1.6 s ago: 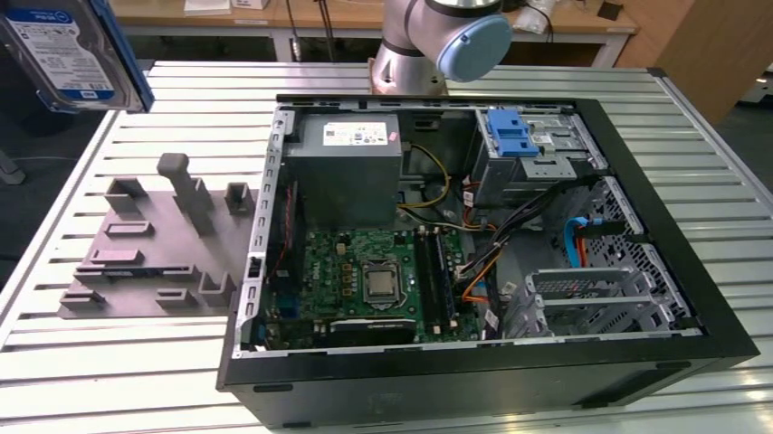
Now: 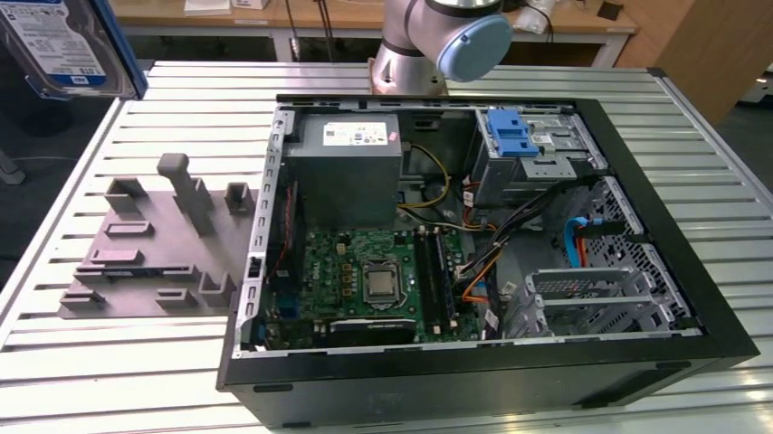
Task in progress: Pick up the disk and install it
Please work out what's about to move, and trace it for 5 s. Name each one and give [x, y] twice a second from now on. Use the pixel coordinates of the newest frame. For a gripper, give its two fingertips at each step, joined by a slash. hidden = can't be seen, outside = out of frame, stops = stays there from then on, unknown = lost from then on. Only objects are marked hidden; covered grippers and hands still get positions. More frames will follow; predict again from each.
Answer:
hard disk in blue caddy: [58, 24] [62, 24] [66, 23] [70, 23] [76, 24] [84, 25] [91, 26] [99, 27] [106, 28] [111, 29] [117, 29]

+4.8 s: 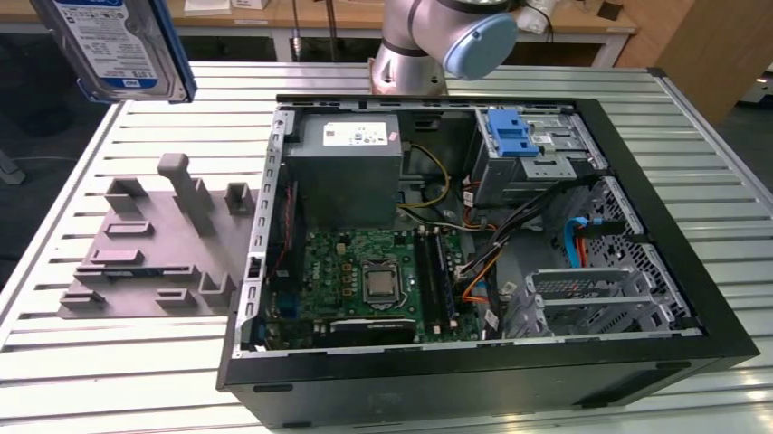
hard disk in blue caddy: [115, 29] [120, 29] [126, 28] [132, 28] [138, 28] [144, 28] [150, 28] [155, 28] [161, 28] [165, 28] [170, 28]

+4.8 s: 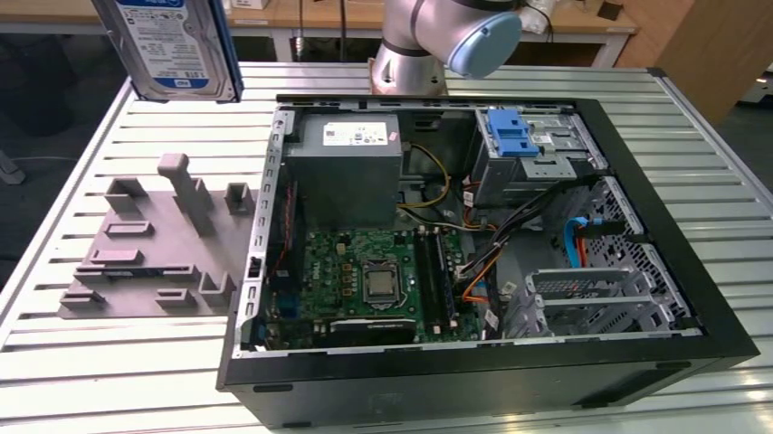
hard disk in blue caddy: [168, 28] [173, 28] [179, 28] [184, 28] [190, 28] [194, 28] [199, 28] [203, 28] [207, 28] [210, 28] [214, 28]

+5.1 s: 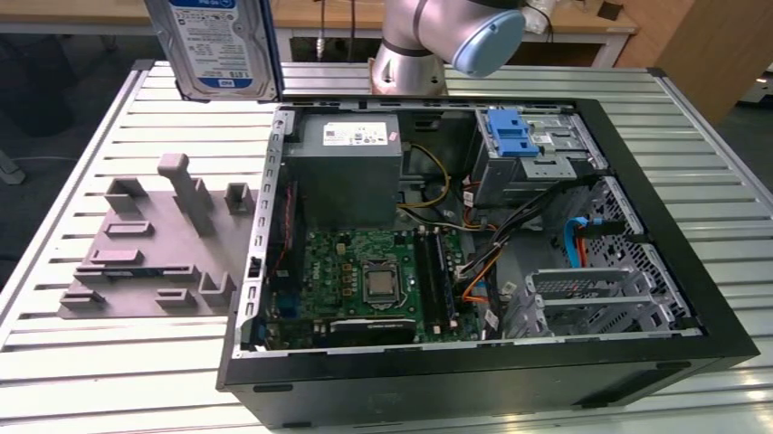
hard disk in blue caddy: [215, 28] [220, 28] [224, 28] [231, 28] [242, 28] [253, 28] [264, 29] [275, 34] [285, 38] [296, 43] [309, 48]
gripper: outside outside outside outside outside outside outside outside outside/[246, 0] outside/[245, 11] [257, 4]/[251, 19]

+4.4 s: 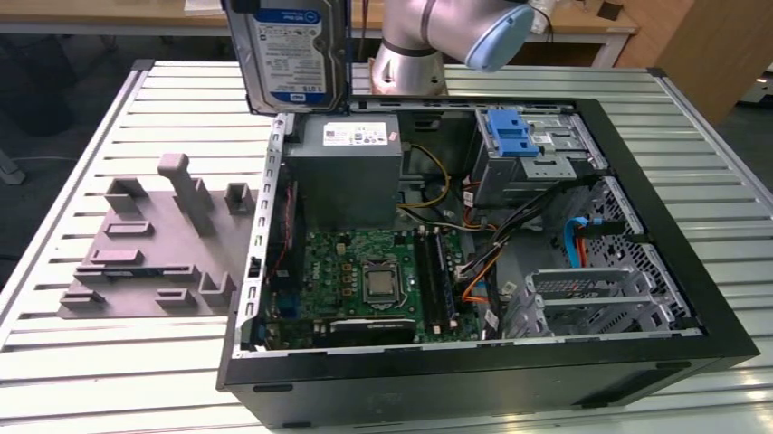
hard disk in blue caddy: [294, 42] [306, 47] [319, 52] [330, 57] [339, 65] [356, 70] [376, 73] [393, 78] [402, 85] [407, 89] [413, 91]
gripper: outside/[245, 9] [254, 3]/[248, 18] [274, 6]/[269, 21] [289, 10]/[285, 25] [295, 19]/[291, 35] [312, 23]/[308, 40] [336, 27]/[334, 43] [355, 31]/[354, 48] [361, 41]/[360, 58] [372, 49]/[372, 67] [380, 51]/[380, 69]

